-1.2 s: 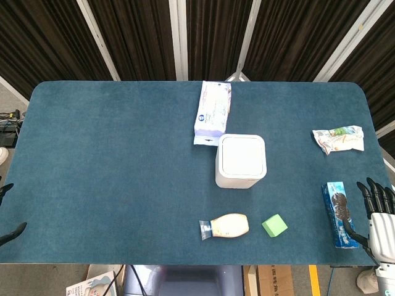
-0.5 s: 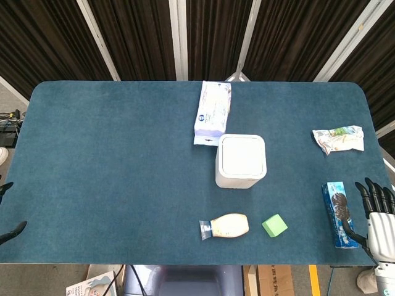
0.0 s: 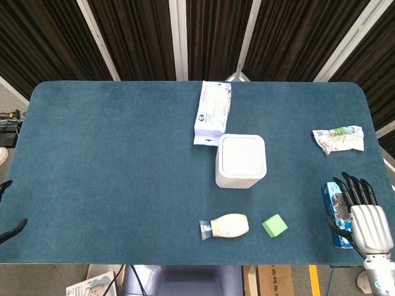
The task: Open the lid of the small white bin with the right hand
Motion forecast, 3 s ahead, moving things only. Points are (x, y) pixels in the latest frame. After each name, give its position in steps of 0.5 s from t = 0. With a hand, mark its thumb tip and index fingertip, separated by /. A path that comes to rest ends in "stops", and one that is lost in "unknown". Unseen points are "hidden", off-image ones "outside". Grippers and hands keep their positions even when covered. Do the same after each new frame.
right robot hand: (328, 216)/(335, 178) (293, 200)/(290, 160) (264, 196)/(257, 160) (252, 198)/(244, 166) (252, 197)/(244, 167) (273, 189)/(274, 146) (322, 205)/(329, 165)
left robot hand: (27, 219)/(12, 181) (25, 219)/(9, 181) (22, 218)/(4, 179) stops

